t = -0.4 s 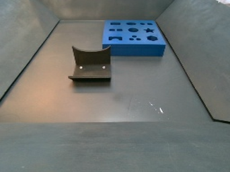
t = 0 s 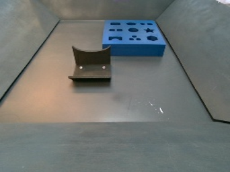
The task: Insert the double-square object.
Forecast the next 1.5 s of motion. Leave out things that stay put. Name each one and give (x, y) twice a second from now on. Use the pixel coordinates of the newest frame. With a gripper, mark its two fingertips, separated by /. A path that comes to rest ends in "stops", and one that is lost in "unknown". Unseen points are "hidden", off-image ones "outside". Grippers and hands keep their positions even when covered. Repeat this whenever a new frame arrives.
purple double-square peg: (117, 0) (116, 5) (116, 15) (116, 17)
robot gripper: outside (108, 1)/(125, 1) (108, 13)/(125, 13) (108, 16)/(124, 16)

